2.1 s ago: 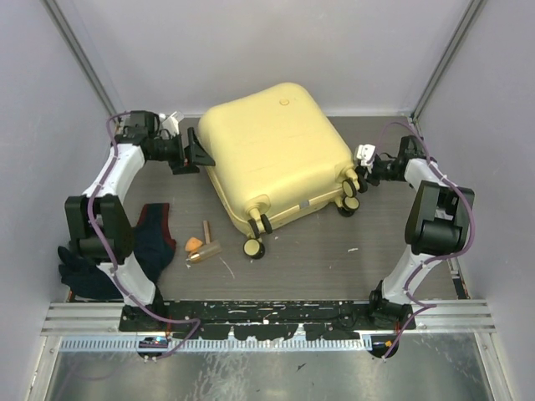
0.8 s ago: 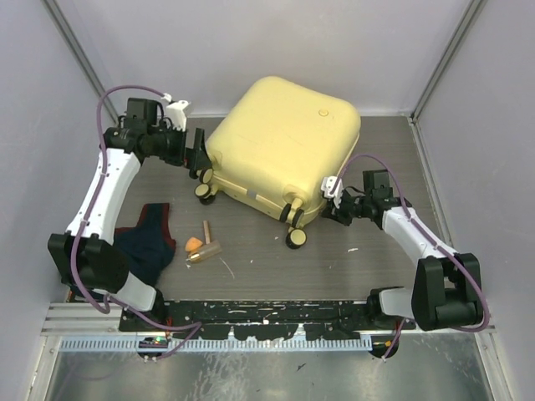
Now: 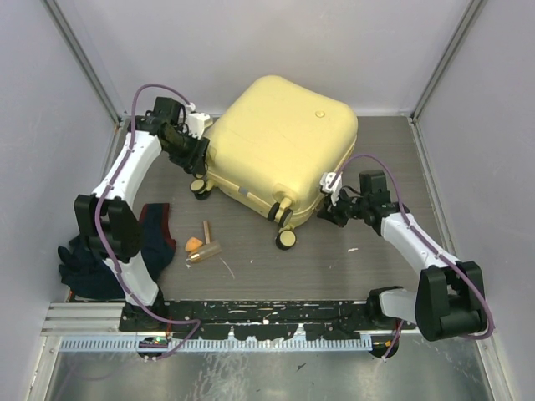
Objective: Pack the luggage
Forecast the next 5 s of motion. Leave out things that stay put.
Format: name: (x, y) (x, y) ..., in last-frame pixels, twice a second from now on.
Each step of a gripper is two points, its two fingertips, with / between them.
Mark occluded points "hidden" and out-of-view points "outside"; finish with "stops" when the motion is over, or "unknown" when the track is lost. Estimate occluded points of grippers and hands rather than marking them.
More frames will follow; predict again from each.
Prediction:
yellow hard-shell suitcase: (280, 152) (287, 147) (286, 144) (283, 144) (283, 144) (283, 144) (283, 144) (283, 144) (294, 154) stops
robot's left gripper: (192, 166)/(203, 171) (199, 159)/(209, 164) (190, 144)/(209, 156) (207, 170)/(225, 192) (241, 194)/(255, 215) (248, 193)/(259, 210) (245, 197)/(255, 212) (245, 197)/(252, 208) (230, 195)/(234, 209) (220, 191)/(222, 205) (216, 190)/(218, 203)
robot's right gripper: (319, 213)/(319, 213) (331, 201)/(331, 201) (317, 202)/(318, 202) (297, 207)/(297, 207) (295, 207)/(295, 207) (300, 204)/(300, 204) (302, 203)/(303, 203) (325, 193)/(326, 193) (334, 209)/(334, 208) (359, 205)/(359, 205) (374, 199)/(374, 199)

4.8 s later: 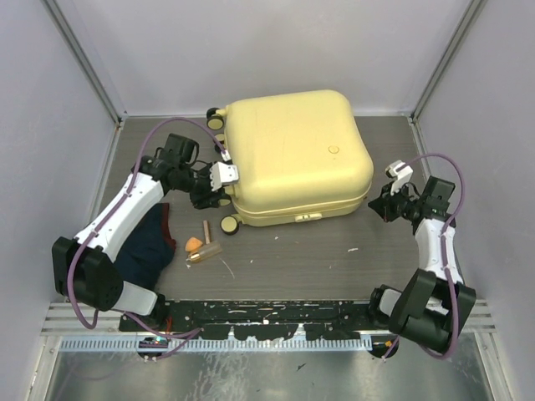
yellow hard-shell suitcase: (294, 158) (294, 158) (285, 150) (280, 146) (273, 144) (257, 149) (250, 149) (248, 147) (248, 144) stops
robot's left gripper: (216, 190)/(218, 203) (216, 190)/(217, 204) (213, 186)/(214, 199) (207, 179)/(208, 192) (192, 159)/(197, 173) (188, 139)/(204, 158) (269, 151)/(284, 178) (281, 156)/(293, 183) (278, 162)/(286, 185) (277, 162)/(284, 185) (284, 178)/(296, 202)
robot's right gripper: (371, 203)/(372, 203) (376, 186)/(376, 186) (366, 166)/(366, 166) (356, 164)/(356, 164) (345, 177)/(345, 177) (312, 201)/(312, 201) (298, 204)/(298, 204) (298, 200)/(299, 199) (312, 174)/(313, 174) (320, 161)/(320, 161) (320, 163)/(320, 162)

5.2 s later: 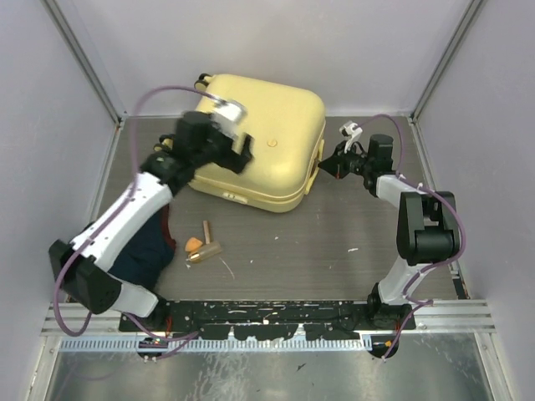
yellow hard-shell suitcase: (248, 142) (250, 144) (250, 147) (256, 156) (260, 160) stops
robot's left gripper: (232, 144)/(255, 158) (147, 157)/(170, 139) (160, 149)/(177, 128) (170, 141)/(179, 131) (172, 129)/(192, 118) (160, 111)/(189, 118) (267, 215)/(268, 249) (299, 246)/(292, 268) (302, 232)/(296, 247) (299, 218)/(293, 231) (295, 219)/(292, 227)
robot's right gripper: (320, 164)/(320, 164) (319, 169)/(319, 168) (318, 174)/(318, 174) (320, 194)/(320, 193) (312, 211)/(312, 211) stops

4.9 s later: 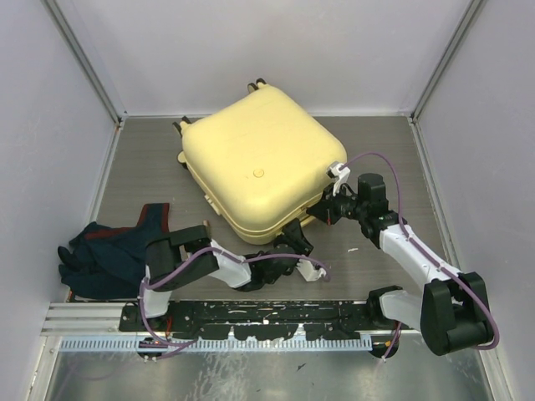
robot's left gripper: (297, 219)/(293, 227) (283, 224)/(281, 232) (286, 224)/(284, 232) (299, 212)/(301, 227) (299, 213)/(304, 226) (298, 215)/(304, 233) (294, 217)/(301, 239) (292, 216)/(300, 239) (307, 227)/(314, 255) (292, 214)/(301, 240) (304, 231)/(309, 258)
robot's right gripper: (308, 209)/(309, 209) (335, 201)/(335, 201) stops

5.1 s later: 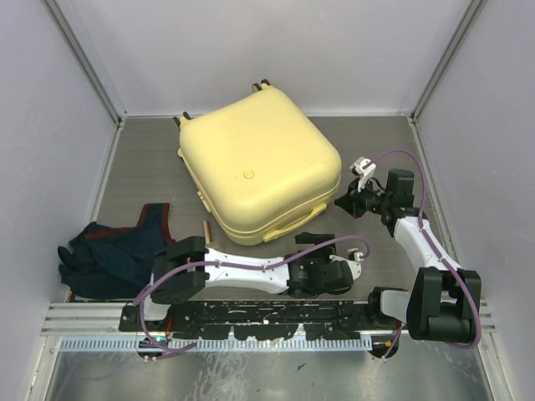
yellow hard-shell suitcase: (257, 165) (257, 165) (258, 165) (263, 166) (269, 169) (270, 169) (267, 168) (267, 168) (267, 168) (269, 168) (275, 166)
robot's left gripper: (305, 232)/(310, 260) (291, 222)/(297, 247) (292, 227)/(293, 230) (288, 236)/(288, 239) (286, 244)/(285, 246) (286, 243)/(286, 245) (286, 239)/(286, 243) (295, 231)/(289, 262) (233, 155)/(256, 178) (196, 173)/(217, 171) (214, 156)/(229, 150)
robot's right gripper: (336, 201)/(336, 201) (337, 201)/(337, 201) (338, 201)/(338, 201) (345, 207)/(345, 207) (355, 207)/(355, 207) (354, 192)/(355, 191) (347, 184)/(347, 183) (348, 182)/(362, 171) (351, 153)/(369, 143) (334, 161)/(351, 151) (338, 174)/(357, 163)

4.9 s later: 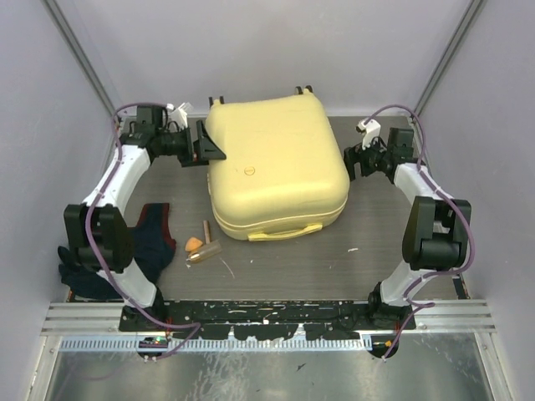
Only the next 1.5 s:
robot's left gripper: (212, 163)/(227, 157) (212, 152)/(229, 148) (157, 159)/(183, 157) (148, 199)/(177, 200)
robot's right gripper: (336, 171)/(355, 160) (341, 175)/(362, 165) (373, 158)/(398, 152) (365, 194)/(390, 190)

